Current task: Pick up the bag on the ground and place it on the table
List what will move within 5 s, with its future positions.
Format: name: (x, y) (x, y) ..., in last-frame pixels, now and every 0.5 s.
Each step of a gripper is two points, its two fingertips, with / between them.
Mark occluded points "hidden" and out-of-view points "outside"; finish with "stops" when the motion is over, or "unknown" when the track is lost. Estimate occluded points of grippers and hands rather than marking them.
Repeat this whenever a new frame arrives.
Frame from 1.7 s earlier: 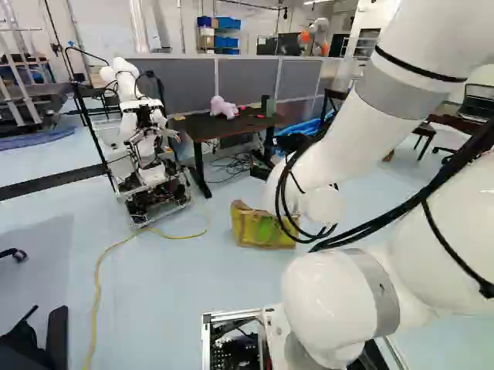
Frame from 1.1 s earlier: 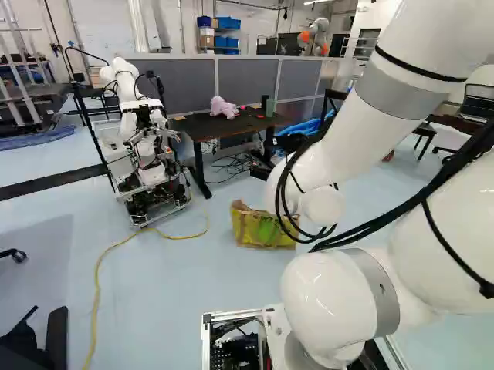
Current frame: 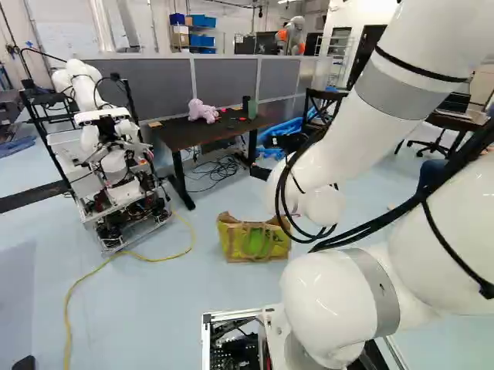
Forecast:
yellow-green tote bag: (254, 239) (254, 247) (254, 256) (255, 264) stops
robot's right gripper: (255, 166)/(289, 165) (255, 166)/(289, 165) (255, 166)/(289, 165) (255, 166)/(289, 165) (255, 164)/(288, 163) (252, 169)/(283, 167) (246, 179)/(275, 175) (240, 191)/(266, 184) (238, 206)/(262, 194) (241, 222)/(259, 203) (247, 236)/(260, 215)

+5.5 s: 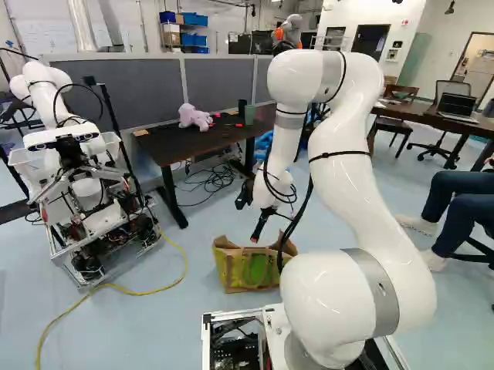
robot's right gripper: (252, 241)/(263, 219) (253, 239)/(260, 217) (249, 240)/(253, 218) (245, 245)/(249, 224) (243, 251)/(246, 229) (242, 260)/(245, 237) (244, 267)/(247, 245) (248, 271)/(251, 249) (248, 269)/(250, 257) (249, 264)/(249, 263) (249, 261)/(250, 260)

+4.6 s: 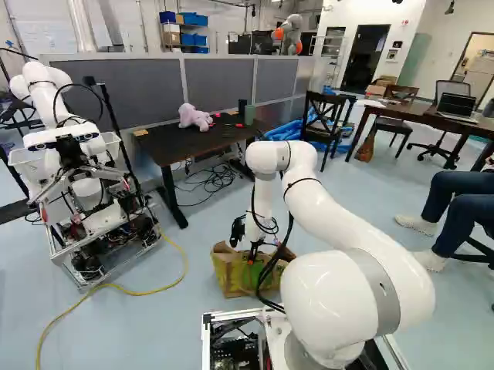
yellow-green tote bag: (252, 271) (254, 268) (247, 269) (252, 271) (256, 273) (261, 269) (265, 261) (269, 252) (272, 243) stops
robot's right gripper: (249, 264)/(249, 263) (249, 260)/(249, 259) (242, 261)/(242, 260) (242, 267)/(242, 265) (251, 269)/(251, 268) (257, 260)/(257, 259) (260, 250)/(261, 248) (263, 240)/(264, 238) (266, 230)/(267, 229) (268, 221)/(269, 220) (264, 225)/(265, 224)

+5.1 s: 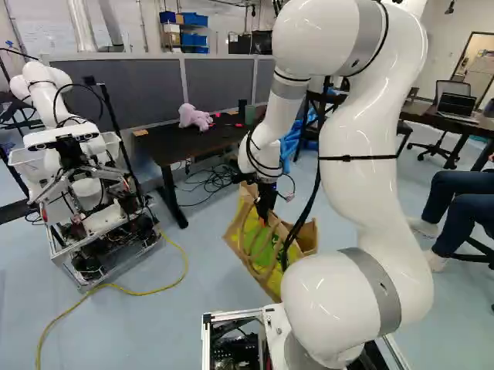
yellow-green tote bag: (271, 242) (274, 238) (276, 235) (279, 227) (281, 220) (284, 212) (286, 205) (288, 197) (291, 190) (295, 180) (298, 170)
robot's right gripper: (264, 226)/(265, 225) (265, 225)/(266, 224) (269, 217)/(270, 216) (270, 211)/(271, 211) (272, 201)/(274, 201) (279, 189)/(280, 189) (280, 183)/(282, 182) (281, 177)/(282, 177) (282, 167)/(283, 167) (286, 156)/(288, 156) (287, 145)/(289, 145)

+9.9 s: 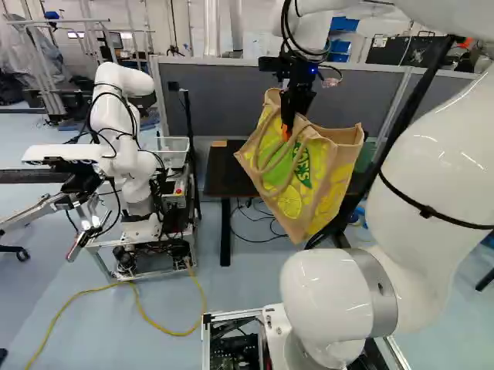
yellow-green tote bag: (298, 164) (297, 165) (297, 163) (292, 159) (282, 154) (273, 148) (269, 144) (263, 145) (257, 150) (254, 156) (252, 159)
robot's right gripper: (287, 139)/(288, 139) (287, 139)/(288, 139) (286, 138)/(288, 138) (283, 135)/(284, 134) (274, 130)/(276, 130) (265, 125)/(267, 125) (263, 123)/(264, 123) (256, 125)/(258, 124) (251, 131)/(252, 131) (249, 138)/(250, 138) (248, 143)/(250, 143)

